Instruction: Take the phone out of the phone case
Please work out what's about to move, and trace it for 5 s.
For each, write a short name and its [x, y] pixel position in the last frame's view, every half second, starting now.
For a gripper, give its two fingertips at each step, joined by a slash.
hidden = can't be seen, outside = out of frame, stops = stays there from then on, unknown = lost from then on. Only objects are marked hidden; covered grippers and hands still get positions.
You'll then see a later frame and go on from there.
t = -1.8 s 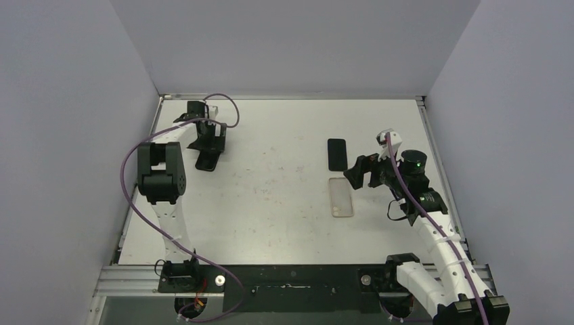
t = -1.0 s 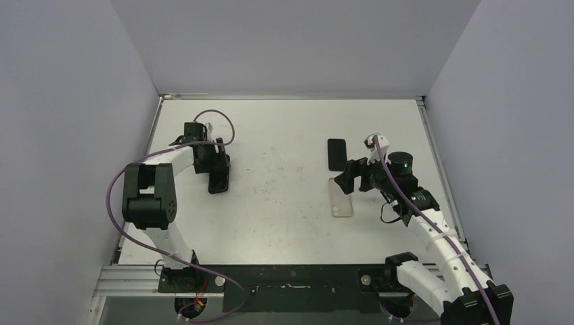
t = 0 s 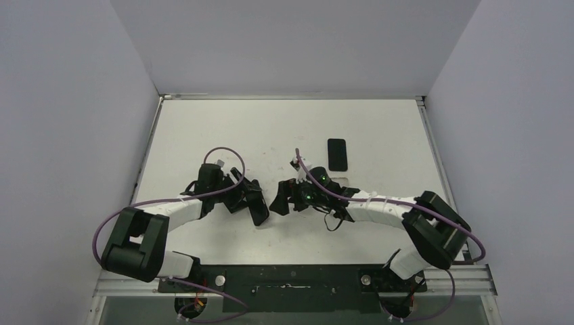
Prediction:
black smartphone: [257, 206] [259, 207] [269, 190] [279, 173] [281, 165] [279, 166] [276, 165] [269, 155] [272, 155] [276, 156] [276, 159]
black phone case: [257, 206] [259, 207] [269, 190] [279, 173] [281, 165] [279, 166] [276, 165] [269, 155] [272, 155] [276, 156] [276, 159]
robot's left gripper: [249, 202]/[260, 190] [251, 204]/[260, 192] [249, 197]/[259, 186] [249, 171]/[262, 166] [264, 165]/[274, 166] [275, 162]/[279, 162] [279, 162]/[279, 162] [268, 150]/[269, 150] [272, 151]/[272, 150] [275, 153]/[275, 151] [280, 155]/[280, 153]
robot's right gripper: [270, 208]/[288, 200] [253, 208]/[265, 203] [260, 200]/[263, 199] [283, 171]/[285, 171] [286, 169]/[287, 168] [284, 171]/[284, 170] [283, 171]/[284, 169] [282, 178]/[289, 171] [278, 180]/[284, 173] [281, 180]/[282, 178] [285, 185]/[286, 183]

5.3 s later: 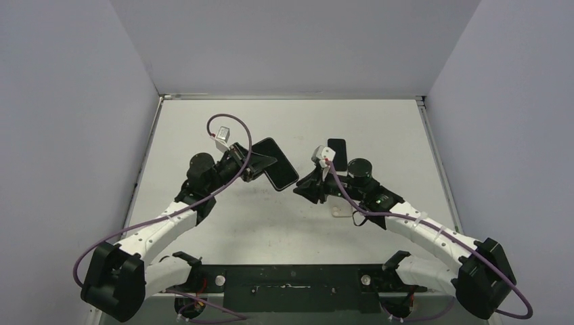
black smartphone: [274, 164] [271, 169] [275, 173] [279, 176] [279, 179] [277, 182] [272, 178] [265, 173] stops
black phone case: [274, 164] [271, 169] [275, 173] [279, 176] [279, 179] [277, 182] [272, 178] [265, 173] stops
robot's left gripper: [275, 160]/[276, 158] [274, 164]/[274, 164] [279, 170]/[279, 171] [283, 172]/[283, 173] [284, 174]/[284, 175] [290, 177]/[290, 176] [285, 172]/[285, 171] [272, 163]/[273, 161] [272, 160]/[272, 159] [275, 160]/[275, 160] [276, 161]/[276, 161]
robot's right gripper: [294, 189]/[296, 183] [297, 202]/[300, 181] [288, 203]/[288, 187] [286, 203]/[286, 199] [286, 207]/[285, 201] [283, 208]/[282, 206] [291, 193]/[293, 185] [281, 205]/[285, 188] [273, 185]/[279, 178] [276, 166]/[278, 165] [274, 170]/[275, 169]

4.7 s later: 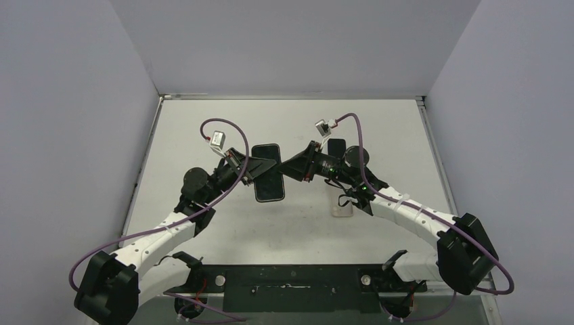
black smartphone: [268, 172] [267, 174] [278, 178] [275, 170] [272, 162] [271, 158] [272, 157] [275, 161] [280, 168] stops
black phone case: [268, 172] [267, 174] [278, 178] [275, 170] [272, 162] [271, 158] [272, 157] [275, 161] [280, 168] stops
robot's left gripper: [275, 161]/[275, 160] [275, 162]/[275, 162] [276, 172]/[277, 171] [279, 175]/[280, 175] [272, 161]/[272, 160] [270, 156]/[270, 154] [271, 155]/[271, 153] [275, 159]/[274, 157] [278, 166]/[278, 164] stops
robot's right gripper: [275, 168]/[277, 166] [275, 170]/[276, 170] [284, 173]/[285, 172] [286, 172]/[287, 171] [294, 173]/[299, 167] [282, 185]/[286, 177] [279, 182]/[281, 177] [288, 175]/[289, 174] [294, 185]/[298, 175] [299, 196]/[300, 182] [298, 191]/[298, 180]

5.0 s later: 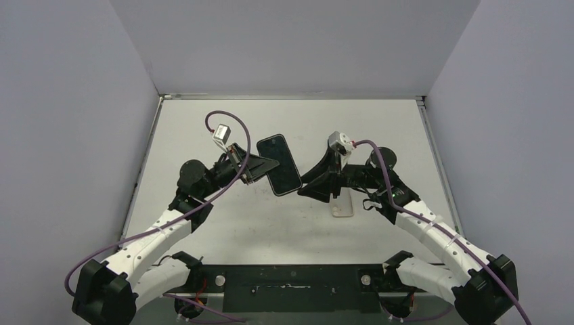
black smartphone: [279, 165] [279, 162] [278, 161] [279, 166] [278, 169] [277, 168] [278, 166] [280, 162] [281, 159] [283, 155] [280, 151]
black phone case: [279, 165] [279, 162] [278, 161] [279, 166] [278, 169] [277, 168] [278, 166] [280, 162] [281, 159] [283, 155] [280, 151]
robot's left gripper: [278, 162]/[278, 161] [279, 160]/[279, 159] [279, 159]/[279, 158] [280, 166]/[280, 165] [276, 167]/[276, 166] [276, 165]/[276, 164] [277, 164]/[278, 163] [279, 161]/[279, 160] [282, 158]/[282, 157] [285, 153]/[285, 153] [283, 150]/[283, 150]
robot's right gripper: [298, 190]/[298, 180] [297, 187]/[297, 181] [297, 179]/[297, 177] [302, 181]/[305, 172] [308, 184]/[312, 173] [301, 191]/[305, 181] [297, 188]/[300, 179] [295, 186]/[297, 181] [295, 183]/[296, 180] [293, 178]/[294, 177] [293, 176]/[295, 174]

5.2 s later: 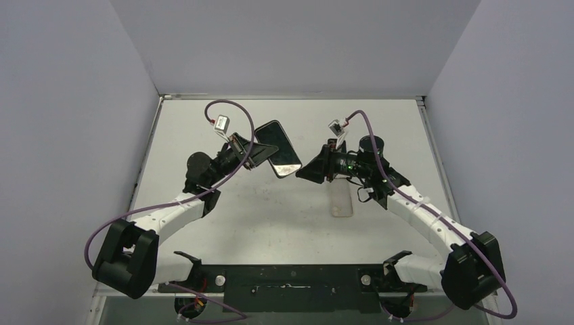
black smartphone: [278, 149] [277, 152] [277, 154] [277, 154] [278, 154] [279, 155] [281, 158] [285, 160] [287, 159] [294, 151] [296, 148]
black phone case: [278, 149] [277, 152] [277, 154] [277, 154] [278, 154] [279, 155] [281, 158] [285, 160] [287, 159] [294, 151] [296, 148]
robot's left gripper: [278, 148]/[278, 147] [277, 152]/[277, 151] [277, 152]/[278, 151] [278, 152]/[278, 152] [278, 152]/[278, 152] [278, 152]/[278, 152] [282, 153]/[282, 153] [287, 157]/[287, 156] [285, 154]/[285, 153] [276, 162]/[278, 162] [273, 172]/[278, 172]
robot's right gripper: [296, 173]/[302, 169] [300, 169]/[306, 164] [291, 171]/[297, 168] [295, 173]/[303, 170] [295, 172]/[300, 170] [293, 175]/[298, 173] [292, 183]/[295, 182] [289, 180]/[291, 179] [285, 171]/[286, 171] [293, 161]/[294, 162] [296, 155]/[296, 155]

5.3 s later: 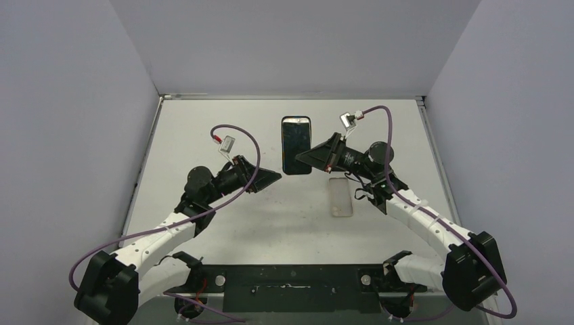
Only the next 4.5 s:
black smartphone: [297, 145] [294, 148] [291, 153] [298, 173] [345, 158] [361, 151] [358, 154] stops
black phone case: [297, 145] [294, 148] [291, 152] [277, 144] [271, 162] [270, 175] [271, 179] [272, 180] [274, 181] [282, 180]
robot's left gripper: [276, 172]/[280, 173] [280, 167]/[284, 169] [287, 163]/[287, 163] [275, 153]/[276, 152] [266, 172]/[267, 172] [264, 187]/[266, 187] [265, 190]/[266, 190] [266, 191]/[267, 191] [268, 191]/[269, 191] [275, 191]/[276, 191]
robot's right gripper: [296, 156]/[297, 156] [294, 159]/[295, 159] [290, 165]/[290, 165] [295, 187]/[295, 186] [346, 166]/[348, 167] [367, 158]/[369, 159] [357, 161]/[359, 162] [356, 156]/[370, 162] [328, 163]/[346, 164] [281, 187]/[297, 185]

